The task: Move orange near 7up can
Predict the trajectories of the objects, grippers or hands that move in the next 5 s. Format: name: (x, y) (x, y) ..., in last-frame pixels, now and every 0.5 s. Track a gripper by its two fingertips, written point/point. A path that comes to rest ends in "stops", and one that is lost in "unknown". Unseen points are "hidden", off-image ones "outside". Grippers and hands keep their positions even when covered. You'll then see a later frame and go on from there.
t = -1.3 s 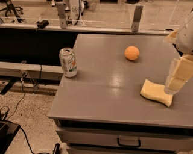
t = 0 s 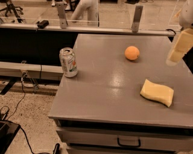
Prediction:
orange: (132, 53) (132, 53) (132, 53) (132, 53) (132, 53) (132, 53) (132, 53) (132, 53) (131, 53) (128, 51) (125, 48)
robot gripper: (170, 63)/(173, 17) (163, 49)/(170, 11) (154, 45)/(164, 13) (145, 47)/(158, 20) (141, 51)/(152, 26) (136, 56)/(147, 33) (133, 57)/(141, 39) (130, 57)/(135, 44) (128, 56)/(131, 48) (125, 54)/(128, 45) (123, 53)/(124, 42)

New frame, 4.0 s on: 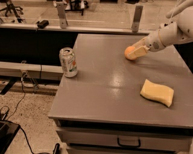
orange: (131, 53) (128, 51) (125, 48) (119, 49) (107, 54) (99, 59) (95, 63) (91, 66) (90, 68) stops
robot gripper: (128, 56)/(131, 48) (125, 54)/(128, 45) (123, 53)/(124, 42) (117, 53)/(118, 42) (106, 59)/(106, 47) (98, 64)/(96, 51) (95, 67)/(92, 55) (92, 71)/(88, 59) (93, 75)/(89, 56) (99, 77)/(93, 50) (114, 74)/(106, 46)

